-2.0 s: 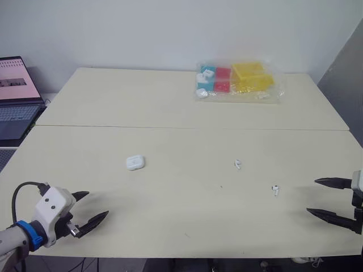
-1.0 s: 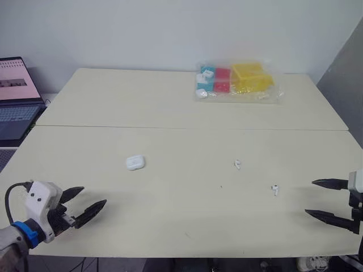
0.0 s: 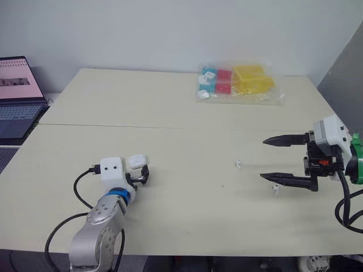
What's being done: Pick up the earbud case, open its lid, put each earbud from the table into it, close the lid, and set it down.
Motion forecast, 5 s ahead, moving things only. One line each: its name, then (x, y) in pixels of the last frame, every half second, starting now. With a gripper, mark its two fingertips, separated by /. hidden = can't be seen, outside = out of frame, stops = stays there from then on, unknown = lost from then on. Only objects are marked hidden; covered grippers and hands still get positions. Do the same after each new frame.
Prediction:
white earbud case: (137, 162) (139, 161) (145, 161) (154, 162) (209, 178) (216, 179) (217, 177) (218, 176) (219, 176) (230, 173) (243, 171)
left gripper: (121, 167)/(146, 165) (126, 162)/(150, 160) (134, 160)/(156, 161) (144, 160)/(163, 165) (209, 167)/(214, 190) (217, 167)/(218, 192) (219, 165)/(218, 190) (220, 163)/(219, 190) (220, 161)/(221, 191) (217, 159)/(222, 188) (214, 158)/(223, 184)
right gripper: (262, 142)/(260, 175) (246, 139)/(246, 172) (244, 140)/(244, 173) (251, 144)/(250, 176) (243, 163)/(237, 183) (227, 178)/(220, 191) (223, 177)/(215, 187) (222, 177)/(214, 186) (222, 178)/(214, 185) (232, 173)/(228, 182) (244, 166)/(244, 177)

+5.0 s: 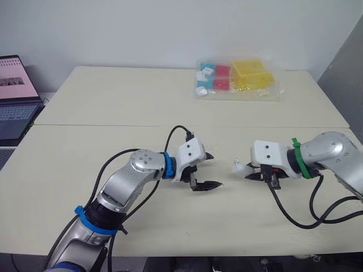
white earbud case: (243, 171) (237, 169) (230, 168) (229, 170) (233, 175) (234, 176) (233, 175) (231, 174) (232, 173) (222, 165) (218, 164)
left gripper: (214, 158)/(223, 184) (220, 159)/(228, 185) (225, 160)/(233, 186) (225, 164)/(232, 179) (225, 164)/(229, 181) (227, 164)/(232, 182) (228, 165)/(233, 182) (229, 166)/(233, 182) (227, 166)/(233, 178) (219, 163)/(225, 172) (215, 162)/(221, 170)
right gripper: (244, 166)/(244, 177) (239, 164)/(239, 176) (234, 162)/(233, 175) (232, 163)/(232, 176) (236, 168)/(236, 181) (236, 169)/(236, 182) (235, 168)/(235, 181) (234, 167)/(234, 180) (235, 166)/(234, 180) (251, 151)/(254, 177) (231, 141)/(231, 171)

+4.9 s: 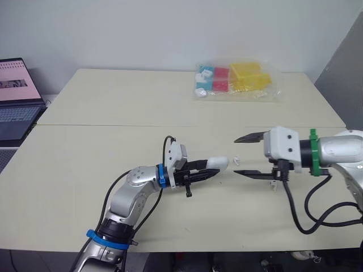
white earbud case: (218, 164) (220, 163) (221, 170) (215, 160) (213, 158) (213, 156) (212, 156) (210, 158) (210, 158) (210, 161) (216, 163)
white earbud: (275, 186) (275, 186) (275, 186) (276, 186) hidden hidden hidden (285, 189) (286, 195) stops
left gripper: (214, 162)/(221, 170) (216, 161)/(222, 169) (216, 168)/(222, 178) (211, 162)/(218, 170) (209, 159)/(216, 168) (209, 157)/(216, 166) (209, 157)/(215, 166) (207, 159)/(213, 167) (207, 160)/(213, 169) (207, 163)/(213, 171) (212, 164)/(219, 173)
right gripper: (234, 142)/(233, 171) (222, 141)/(221, 168) (227, 136)/(225, 163) (265, 142)/(254, 162) (281, 168)/(260, 176) (284, 173)/(266, 179) (283, 179)/(273, 185) (278, 186)/(279, 193) (277, 192)/(280, 203) (276, 182)/(280, 201) (279, 182)/(282, 204)

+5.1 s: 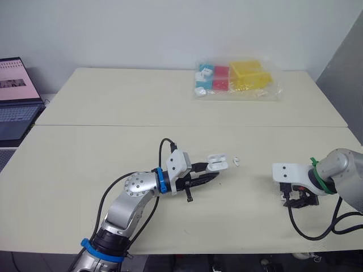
white earbud case: (217, 163) (217, 162) (216, 161) (219, 144) (218, 139) (218, 139) (217, 142) (216, 140) (211, 139) (205, 138) (205, 139)
white earbud: (285, 197) (283, 194) (278, 185) (230, 137) (227, 128) (225, 134) (223, 139) (222, 139) (217, 138) (211, 137) (211, 138)
left gripper: (213, 164)/(220, 173) (213, 163)/(219, 172) (212, 163)/(219, 171) (216, 146)/(223, 153) (215, 141)/(223, 148) (215, 142)/(223, 148) (214, 144)/(222, 151) (213, 142)/(221, 149) (207, 141)/(215, 148) (202, 140)/(210, 147) (202, 141)/(210, 148)
right gripper: (280, 182)/(283, 205) (279, 185)/(281, 201) (276, 181)/(276, 189) (229, 133)/(225, 141) (227, 123)/(221, 130) (225, 130)/(221, 137) (225, 134)/(220, 142) (243, 131)/(236, 142) (244, 142)/(233, 151) (244, 153)/(230, 160) (239, 156)/(228, 163)

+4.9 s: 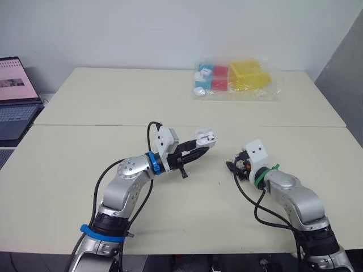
white earbud case: (205, 138) (206, 141) (208, 147) (208, 150) (209, 150) (211, 150) (212, 151) (212, 152) (213, 153) (213, 147) (214, 134)
white earbud: (211, 138) (212, 140) (214, 146) (214, 149) (215, 149) (217, 150) (217, 151) (218, 151) (218, 152) (219, 145) hidden
white earbud: (235, 162) (242, 165) (286, 195) (284, 198) (284, 198) (286, 199) (285, 198) (285, 197) (284, 194) (260, 172) (226, 138)
left gripper: (202, 141)/(210, 147) (202, 142)/(210, 149) (205, 148)/(212, 155) (205, 151)/(213, 158) (205, 151)/(213, 159) (207, 151)/(214, 159) (208, 152)/(215, 160) (209, 154)/(216, 161) (209, 154)/(217, 162) (210, 148)/(218, 155) (211, 136)/(219, 143)
right gripper: (239, 154)/(226, 162) (241, 163)/(237, 168) (279, 194)/(282, 201) (277, 196)/(280, 203) (272, 186)/(278, 203) (284, 185)/(288, 204) (283, 188)/(286, 202) (282, 191)/(285, 200) (282, 190)/(283, 197) (260, 168)/(258, 177) (227, 135)/(221, 142)

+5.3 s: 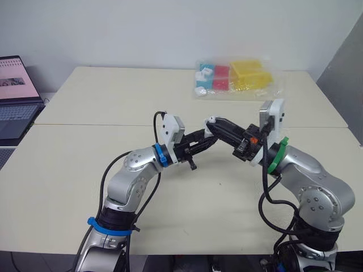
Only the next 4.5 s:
white earbud case: (214, 128) (214, 129) (213, 131) (214, 132) (215, 131) (216, 131) (214, 130) (217, 128) (222, 134) (229, 141)
white earbud: hidden hidden hidden hidden hidden hidden hidden (223, 126) (229, 133) (236, 141)
white earbud: (212, 121) (212, 127) (210, 129) (210, 130) (212, 129) (212, 129) (212, 131) (214, 129) (219, 135) (225, 143)
left gripper: (211, 130)/(219, 137) (210, 132)/(218, 139) (209, 134)/(217, 141) (210, 135)/(218, 142) (212, 134)/(220, 141) (212, 134)/(220, 141) (211, 131)/(219, 138) (214, 130)/(222, 136) (218, 135)/(226, 143) (224, 142)/(232, 151)
right gripper: (214, 118)/(206, 124) (215, 125)/(208, 130) (212, 127)/(205, 132) (213, 128)/(205, 133) (214, 127)/(206, 133) (214, 127)/(207, 133) (213, 126)/(194, 142) (227, 128)/(211, 147) (247, 107)/(239, 115) (234, 118)/(231, 121)

